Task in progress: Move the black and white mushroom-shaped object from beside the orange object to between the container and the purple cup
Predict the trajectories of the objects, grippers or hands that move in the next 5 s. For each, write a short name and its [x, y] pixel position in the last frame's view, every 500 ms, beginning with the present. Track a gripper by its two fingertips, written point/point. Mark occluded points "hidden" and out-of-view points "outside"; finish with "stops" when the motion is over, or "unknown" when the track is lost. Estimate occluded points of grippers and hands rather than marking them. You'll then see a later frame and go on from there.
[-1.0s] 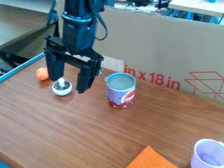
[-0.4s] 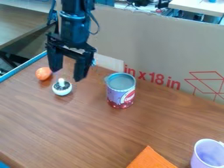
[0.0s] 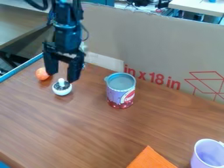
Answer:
black and white mushroom-shaped object: [62, 88] [62, 88] [62, 88] [65, 84] [70, 79] [79, 77] [105, 93] [132, 108] [158, 123] stops
black robot gripper: [53, 74]/[72, 82] [53, 74]/[71, 81] [55, 78]/[72, 85] [59, 77]/[74, 83] [65, 72]/[75, 76] [74, 71]/[82, 74] [102, 86]/[109, 89] [129, 102]/[136, 105] [156, 117]/[163, 120] [153, 110]/[163, 119] [143, 76]/[161, 92]

